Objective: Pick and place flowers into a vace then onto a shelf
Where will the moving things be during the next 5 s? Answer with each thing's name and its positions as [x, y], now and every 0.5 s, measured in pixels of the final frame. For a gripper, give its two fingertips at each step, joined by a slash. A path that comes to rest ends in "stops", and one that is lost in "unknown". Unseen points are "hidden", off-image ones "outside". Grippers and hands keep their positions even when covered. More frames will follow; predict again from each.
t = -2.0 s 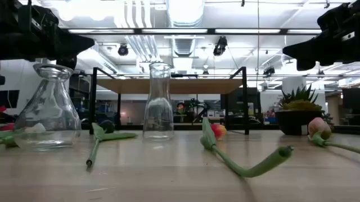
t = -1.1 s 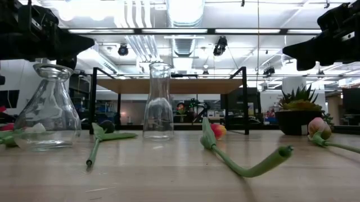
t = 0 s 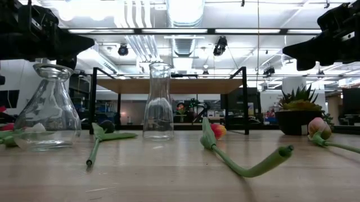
robot's right gripper: [283, 50]/[283, 50] [283, 50]/[283, 50] [283, 50]/[283, 50] [283, 50]/[283, 50] [283, 50]/[283, 50] [283, 50]/[283, 50] [283, 50]/[283, 50] [283, 42]/[283, 42] [285, 19]/[281, 26] outside [238, 31]/[243, 47]

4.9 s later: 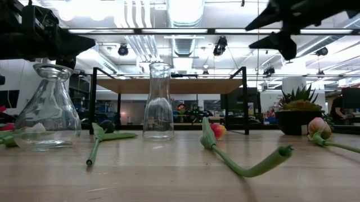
pale pink tulip: [332, 140] [332, 140] [332, 140] [332, 140] [332, 140] [322, 131] [312, 122] [297, 109] [261, 81] [226, 54] [187, 20]
robot's right gripper: [244, 30]/[247, 46] [239, 21]/[248, 41] [275, 47]/[295, 62] [305, 113]/[329, 115] [311, 144]/[334, 142] [317, 154]/[329, 153] [327, 150]/[328, 150] [278, 108]/[279, 108] [245, 61]/[245, 62] [206, 39]/[206, 39] outside

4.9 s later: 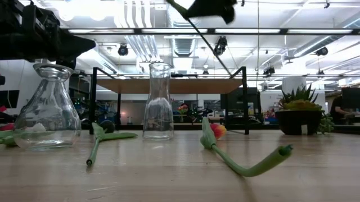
pale pink tulip: [191, 24] [169, 6] [155, 12] [146, 44] [145, 61] [146, 62] [146, 71] [149, 75] stops
robot's right gripper: [182, 15]/[183, 15] outside outside [139, 27]/[139, 28] [138, 46]/[138, 46] [139, 47]/[139, 47] [137, 49]/[142, 52] [152, 33]/[159, 41] [183, 30]/[190, 41] [247, 56]/[255, 66] [334, 66]/[344, 73]

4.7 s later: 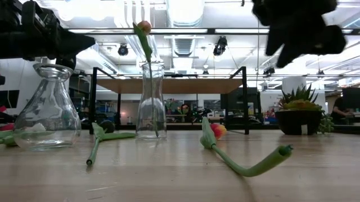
robot's right gripper: [268, 56]/[276, 66] outside outside outside outside outside outside outside outside outside outside

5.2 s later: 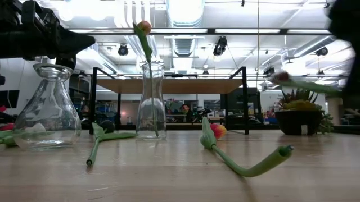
dark red tulip: [333, 92] [265, 60] [210, 30] [178, 7] [167, 5] [163, 15] [160, 29] [156, 46] [154, 58] [153, 65] [153, 65]
robot's right gripper: [343, 100]/[343, 100] [273, 68]/[273, 68] [194, 13]/[194, 13] outside outside outside [158, 23]/[158, 23] [153, 38]/[153, 38] [152, 40]/[155, 44] [169, 28]/[175, 42] [197, 64]/[207, 81]

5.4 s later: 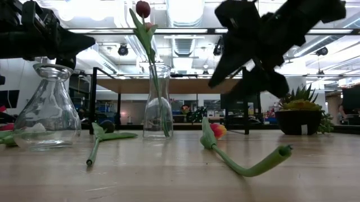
red and yellow tulip with bent stem: [226, 154] [226, 154] [222, 154] [225, 153] [251, 136] [256, 93] [217, 20] [151, 1] [148, 20] [144, 39] [142, 54]
tall narrow glass vase: [159, 103] [159, 103] [159, 103] [159, 103] [157, 103] [151, 102] stops
robot's right gripper: [208, 86]/[220, 100] [195, 119]/[211, 130] [189, 137]/[208, 139] [202, 150]/[218, 149] [219, 151]/[220, 151] [226, 91]/[227, 91] outside outside outside outside [131, 23]/[131, 24]

